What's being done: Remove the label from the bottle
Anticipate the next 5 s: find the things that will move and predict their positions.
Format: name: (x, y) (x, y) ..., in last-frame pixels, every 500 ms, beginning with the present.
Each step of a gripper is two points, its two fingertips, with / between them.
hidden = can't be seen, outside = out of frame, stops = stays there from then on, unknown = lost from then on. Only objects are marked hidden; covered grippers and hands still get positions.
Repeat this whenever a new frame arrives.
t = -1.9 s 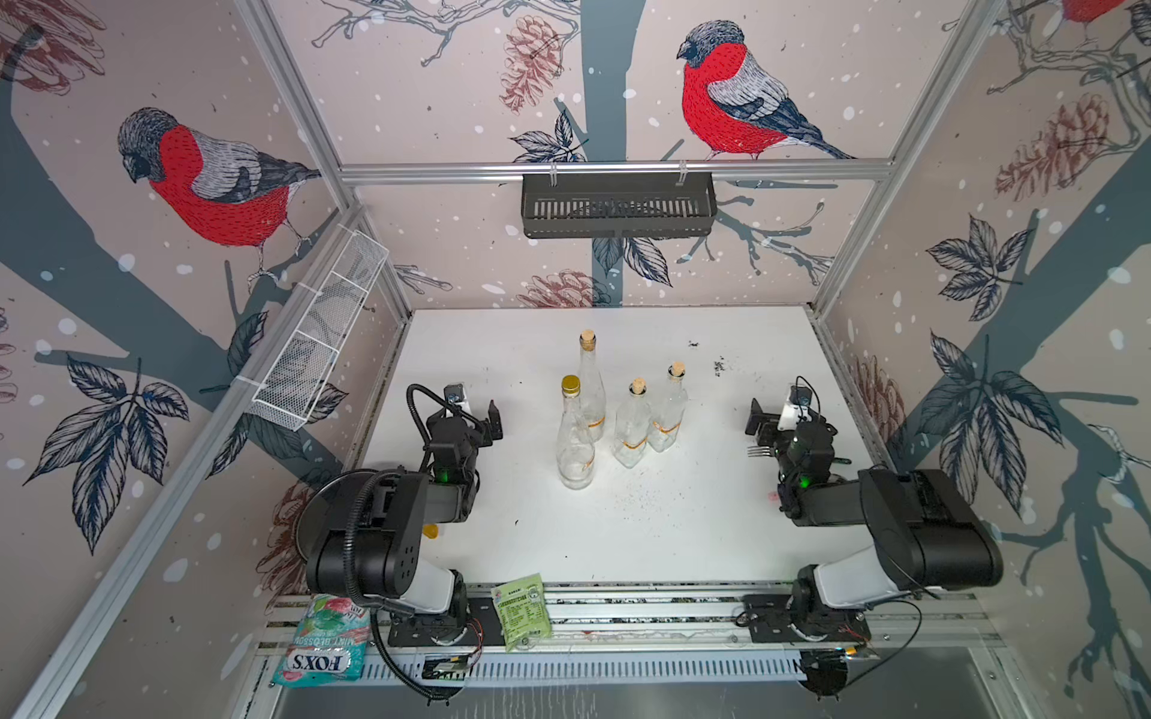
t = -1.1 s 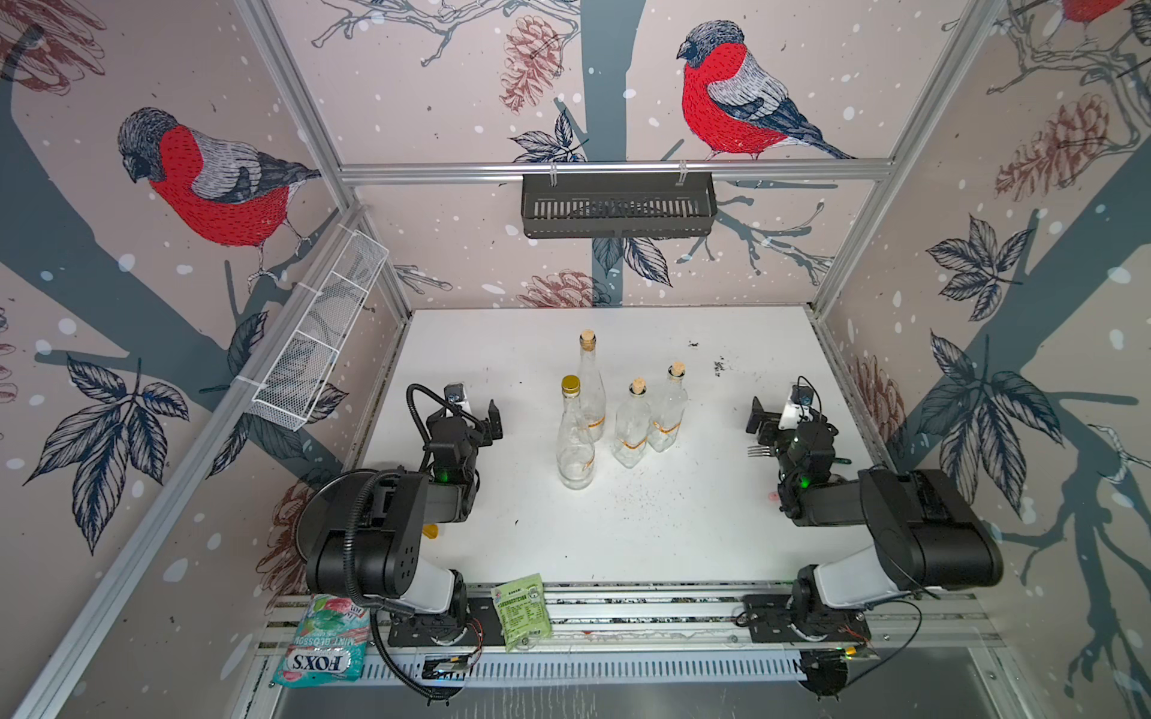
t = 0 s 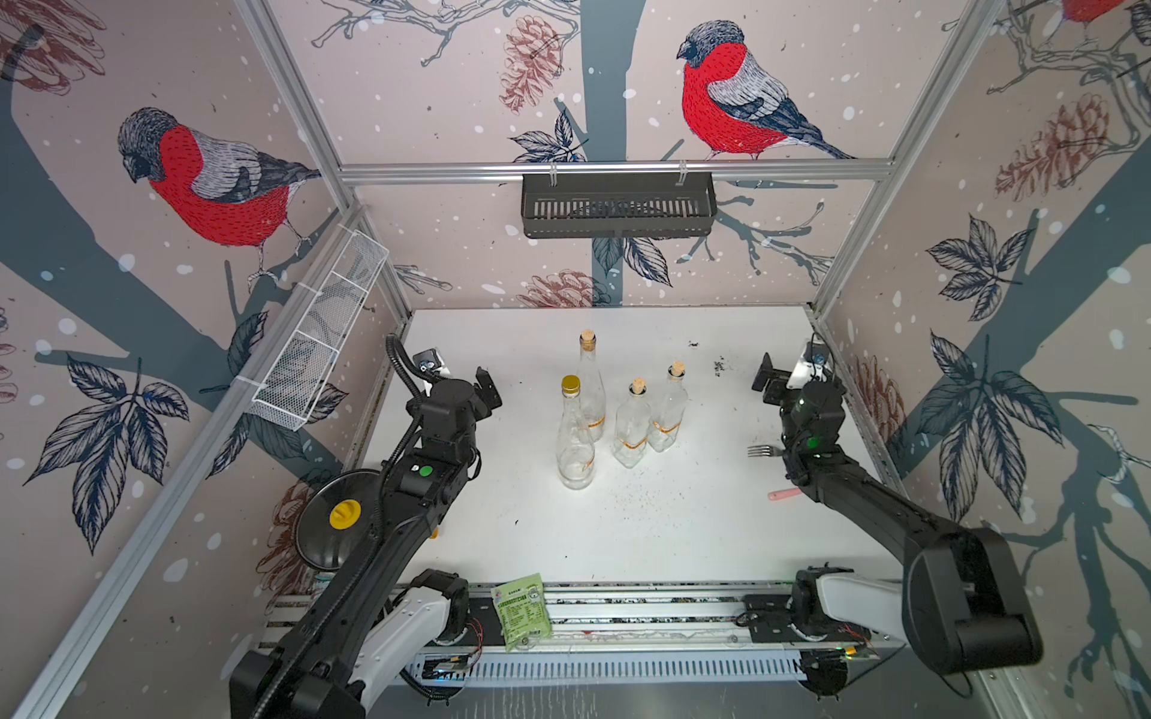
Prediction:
glass bottle with yellow cap: (574, 440) (574, 440) (574, 440) (574, 440) (574, 440) (577, 439) (577, 439) (584, 453) (624, 463) (650, 475) (658, 482)
orange label strip: (584, 462) (584, 462) (584, 462) (584, 462) (585, 462) (588, 464) (588, 464) (593, 480) (626, 491) (647, 503) (654, 510)
robot's left gripper: (431, 389)/(479, 370) (477, 399)/(526, 415) (505, 430)/(543, 472) (512, 431)/(548, 475) (517, 416)/(552, 456) (521, 408)/(556, 448) (528, 407)/(562, 447) (564, 416)/(600, 457) (567, 433)/(604, 474) (571, 464)/(606, 505) (584, 475)/(617, 518)
robot's right gripper: (765, 356)/(815, 365) (707, 355)/(755, 334) (574, 431)/(600, 378) (553, 410)/(574, 368) (562, 403)/(572, 381) (572, 408)/(591, 372) (558, 405)/(571, 372) (564, 415)/(570, 400) (619, 407)/(630, 397) (660, 422)/(674, 415) (651, 440)/(680, 425)

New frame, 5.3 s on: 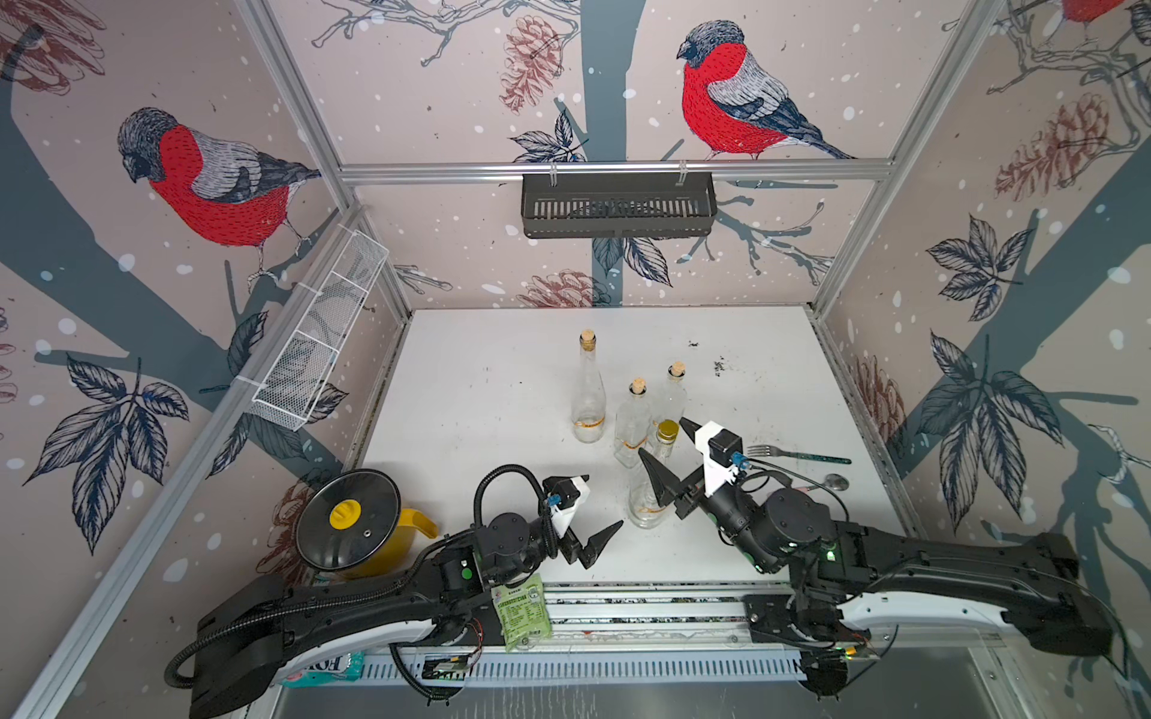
robot's left gripper: (589, 477)/(621, 521) (598, 487)/(626, 536) (601, 492)/(626, 538) (606, 495)/(628, 537) (608, 497)/(625, 529) (617, 499)/(631, 526) (621, 502)/(631, 522) (626, 505)/(632, 518) (628, 512)/(629, 514) (622, 509)/(623, 511) (615, 506)/(616, 508)
robot's right gripper: (641, 448)/(680, 420) (648, 453)/(669, 407) (638, 464)/(646, 437) (641, 450)/(650, 436) (651, 447)/(663, 436) (644, 454)/(656, 442) stops

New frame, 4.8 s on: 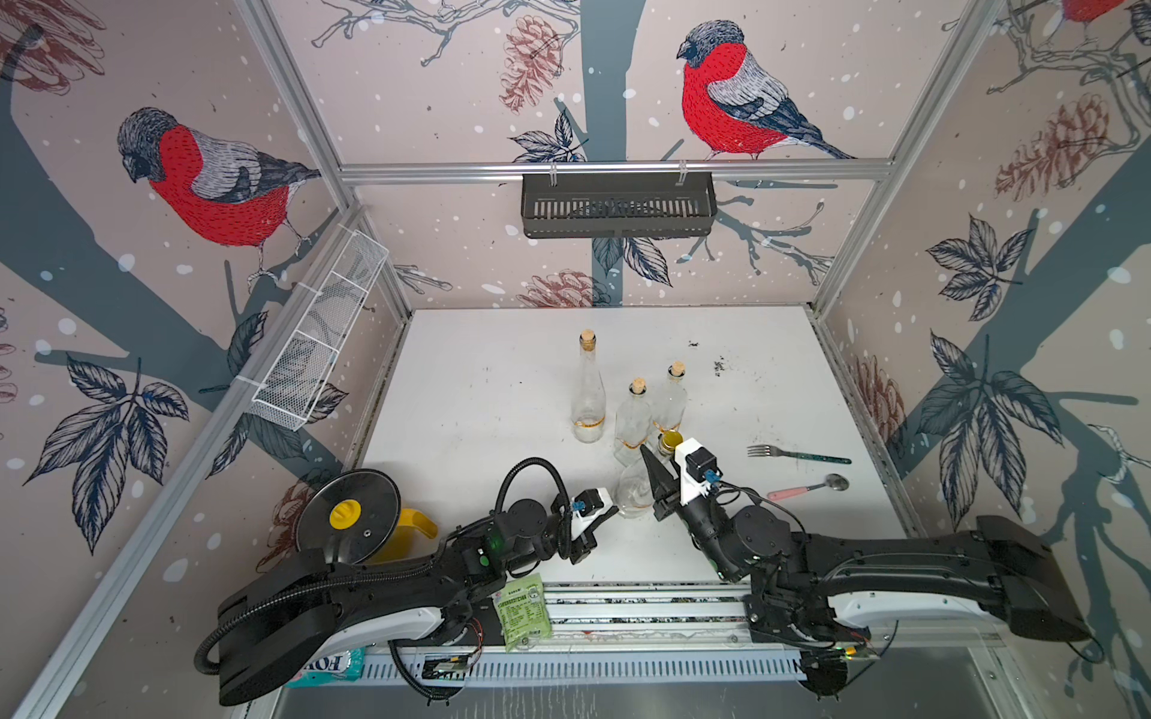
glass bottle with yellow cap: (644, 478) (639, 476) (633, 472) (628, 471) (628, 471) (630, 470) (637, 469) (648, 462) (662, 454) (685, 443) (717, 425)
orange label strip: (635, 507) (630, 508) (623, 502) (612, 497) (610, 496) (611, 495) (614, 491) (620, 491) (615, 483) (597, 463) (548, 443)
robot's left gripper: (616, 507)/(617, 509) (614, 505)/(614, 507) (609, 499)/(610, 501) (597, 488)/(598, 489) (594, 488)/(595, 490) (594, 491)/(595, 493) (598, 494)/(599, 495) (601, 496)/(602, 497) (602, 497)/(603, 499) (594, 472)/(596, 473) (529, 448)/(531, 448)
robot's right gripper: (643, 445)/(658, 437) (632, 440)/(651, 429) (638, 444)/(668, 404) (621, 463)/(635, 415) (615, 454)/(622, 426) (622, 444)/(627, 428) (632, 438)/(640, 424) (644, 429)/(656, 419) (659, 418)/(673, 410) (686, 404)/(702, 399) (717, 387)/(733, 384)

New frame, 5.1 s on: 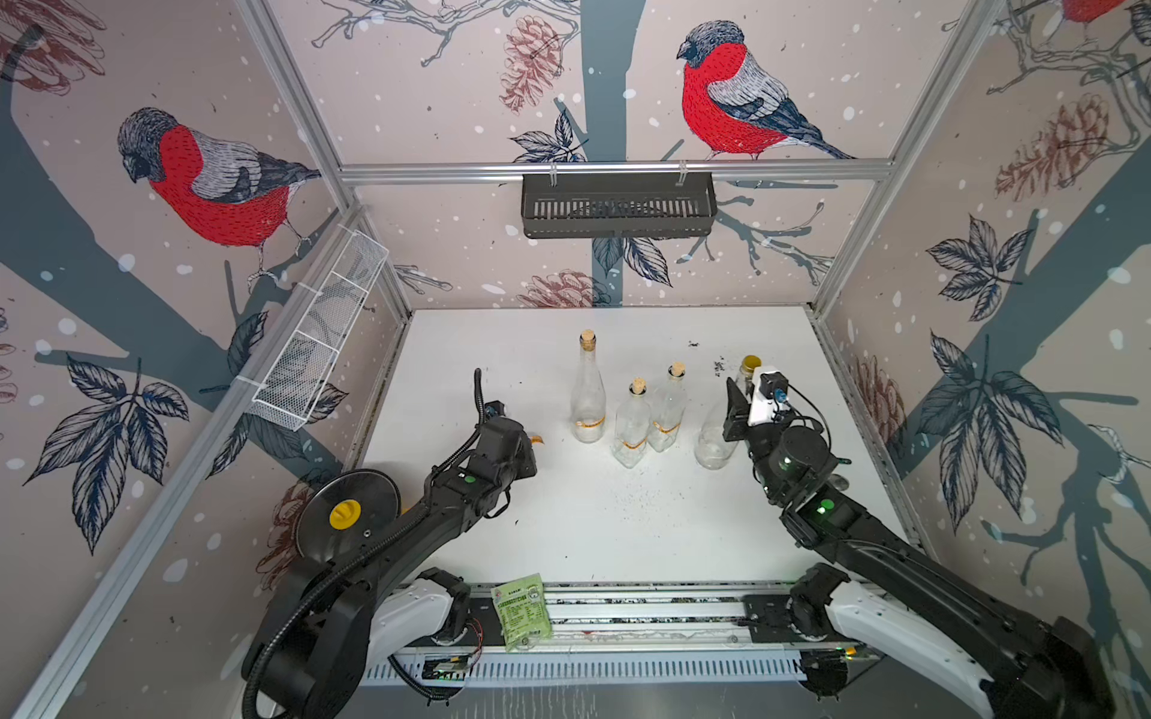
glass bottle with yellow cap: (725, 421) (752, 381) (757, 370) (756, 371) (754, 371) (750, 371) (751, 371) (753, 368) (746, 367) stops
orange label strip: (534, 439) hidden hidden hidden (511, 417) (511, 417) hidden hidden (511, 417) hidden (511, 417)
robot's left gripper: (521, 448)/(523, 448) (516, 431)/(518, 430) (509, 422)/(511, 422) (497, 424)/(508, 419) (485, 423)/(508, 415) (472, 410)/(514, 398) (479, 400)/(522, 393) (524, 402)/(562, 415) (580, 419)/(611, 452) (595, 426)/(625, 465) (606, 432)/(635, 474)
robot's right gripper: (728, 380)/(744, 378) (763, 341)/(780, 341) (767, 329)/(783, 329) (765, 331)/(781, 330) (765, 332)/(780, 331) (754, 326)/(774, 324) (728, 322)/(772, 312) (703, 359)/(746, 334) (664, 377)/(698, 351) (663, 374)/(684, 359) (671, 372)/(680, 365)

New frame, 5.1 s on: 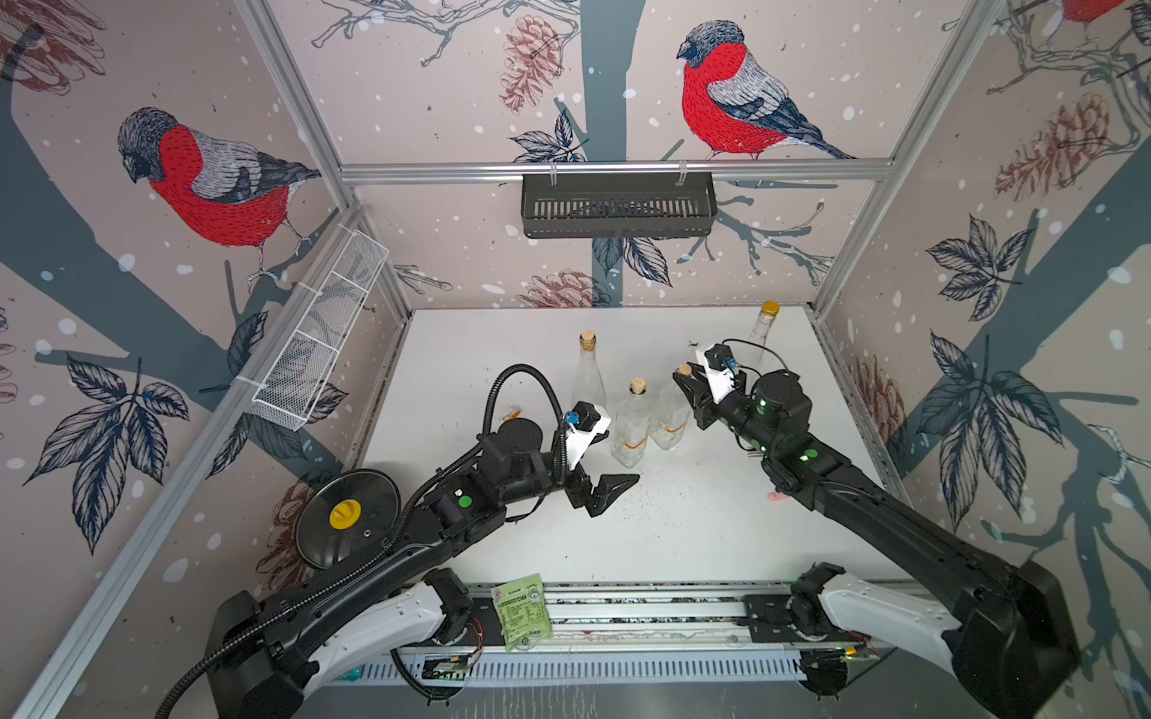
small corked glass bottle: (673, 412) (670, 445) (647, 480) (631, 483) (629, 482) (626, 485) (624, 482) (622, 486) stops
robot's left gripper: (609, 434)/(637, 476) (617, 455)/(640, 508) (599, 466)/(624, 519) (594, 465)/(621, 517) (590, 471)/(616, 522) (591, 478)/(615, 526) (589, 487)/(611, 532) (593, 491)/(613, 535) (595, 492)/(613, 531) stops
robot's right gripper: (674, 374)/(684, 366) (682, 401)/(693, 392) (639, 456)/(647, 443) (625, 459)/(645, 427) (617, 472)/(630, 435) (611, 465)/(617, 450) (613, 448)/(624, 437) (617, 451)/(629, 442) (609, 455)/(621, 445) stops

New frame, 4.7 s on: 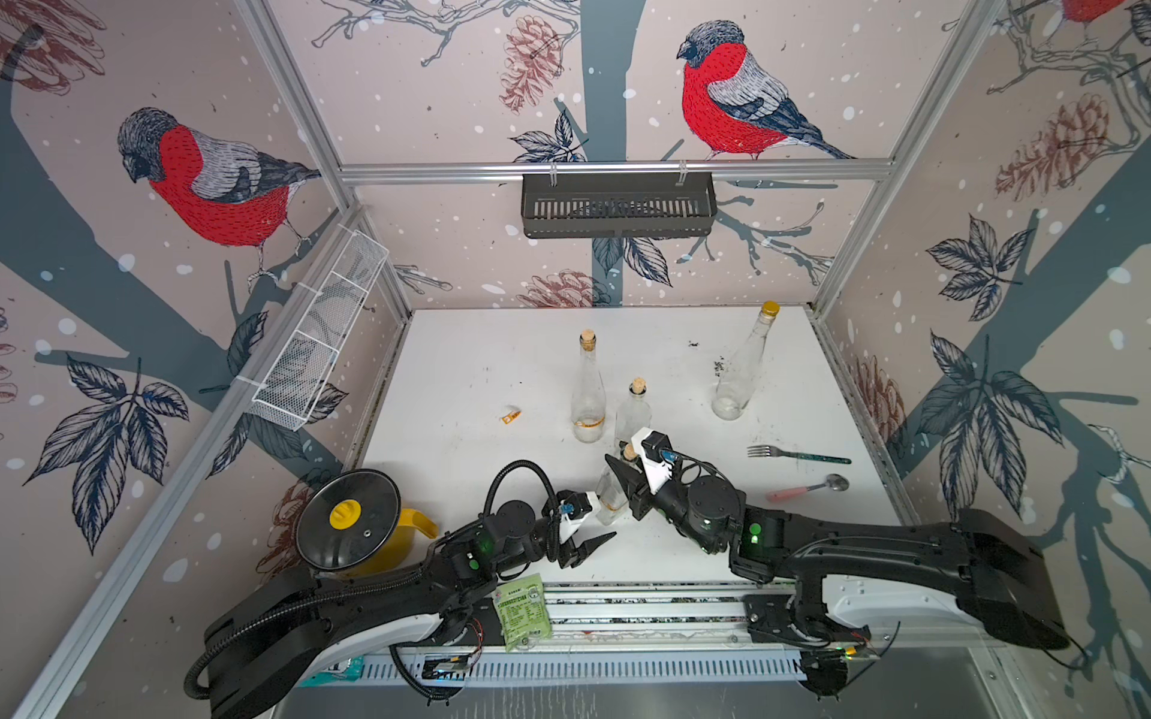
robot's left gripper: (600, 498)/(614, 533) (602, 503)/(613, 529) (605, 503)/(614, 523) (593, 492)/(605, 513) (592, 489)/(605, 510) (598, 490)/(605, 502) (600, 491)/(604, 498) (601, 489)/(602, 490) (604, 493)/(605, 494) (606, 497)/(607, 499) (597, 487)/(613, 515)

